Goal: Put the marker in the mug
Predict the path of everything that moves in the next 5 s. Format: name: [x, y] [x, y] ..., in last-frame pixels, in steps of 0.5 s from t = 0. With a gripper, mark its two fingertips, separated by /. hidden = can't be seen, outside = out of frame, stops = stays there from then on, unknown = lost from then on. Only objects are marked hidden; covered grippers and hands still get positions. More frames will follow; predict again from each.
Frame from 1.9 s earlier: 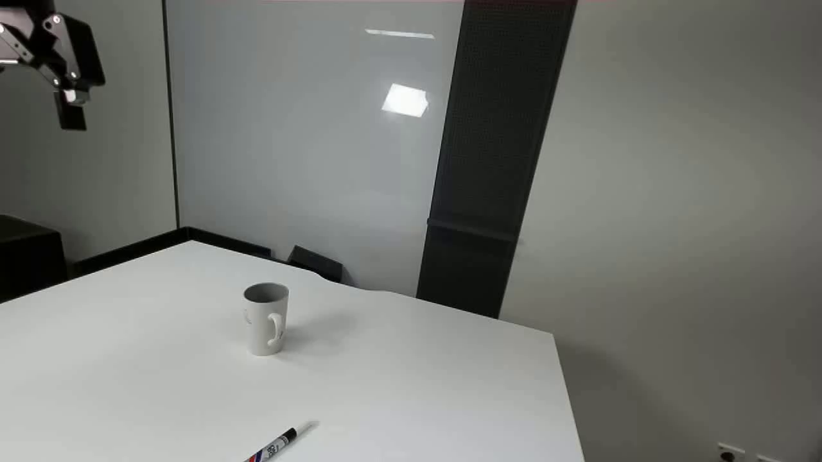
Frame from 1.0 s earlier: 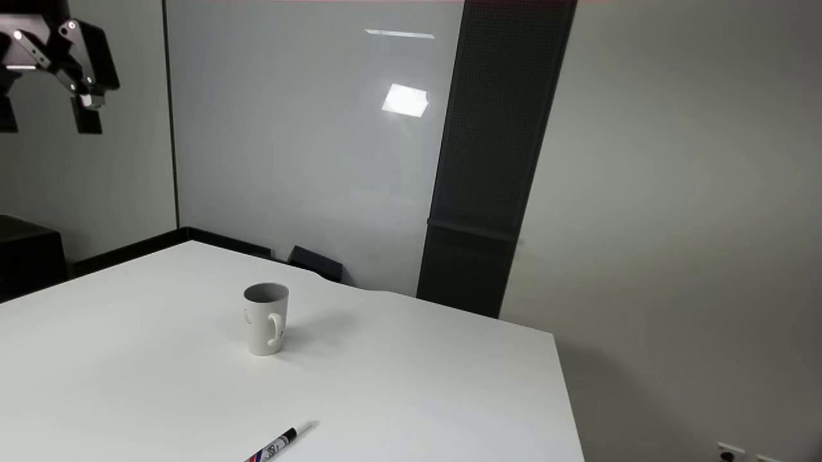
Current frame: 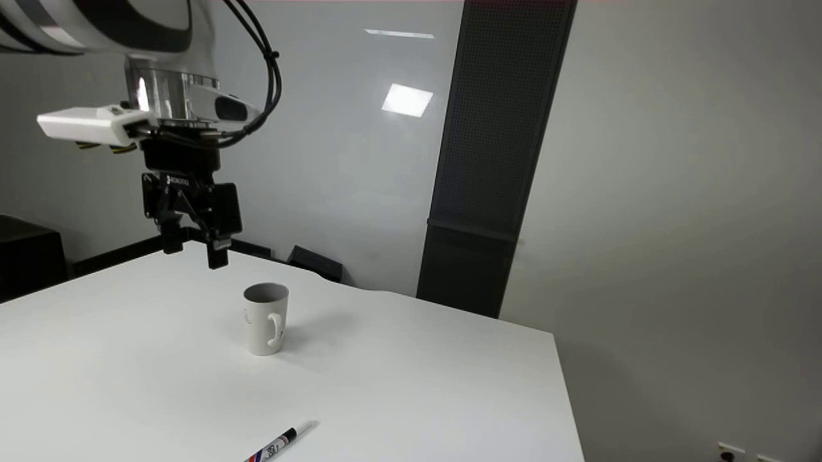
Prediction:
gripper: [219, 266]/[177, 252] [245, 344]/[208, 319] [246, 387]/[210, 354] [256, 394]/[220, 362] [259, 426]/[226, 391] [260, 460]/[228, 422] outside/[224, 445] outside/[228, 451] outside/[214, 440] outside/[212, 447] outside/[224, 459]

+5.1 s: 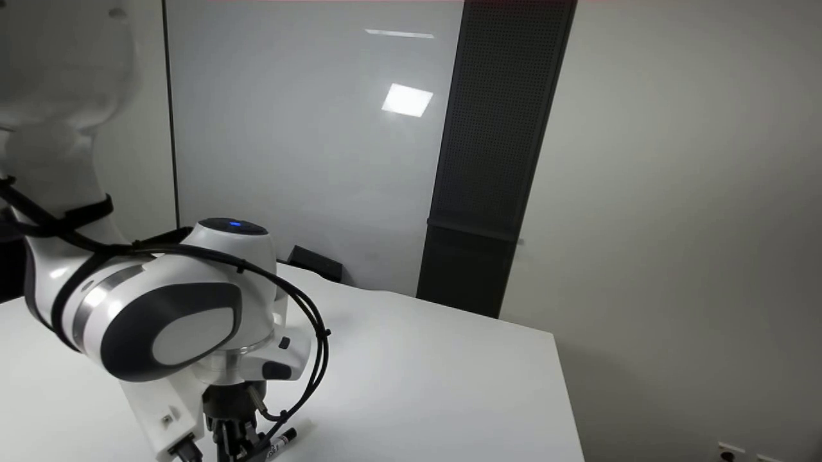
black and white marker: [262, 454] [280, 461] [271, 416] [255, 337] [273, 287] [265, 270] [258, 254] [249, 263] [255, 280] [261, 301] [263, 312]
gripper: outside/[226, 458] outside [257, 432]/[251, 422] [231, 337]/[229, 328] [255, 284]/[259, 274] [265, 258]/[273, 250] [242, 244]/[251, 237] [229, 257]/[238, 249] [235, 271]/[244, 263] [226, 283]/[243, 263] [215, 256]/[220, 224]

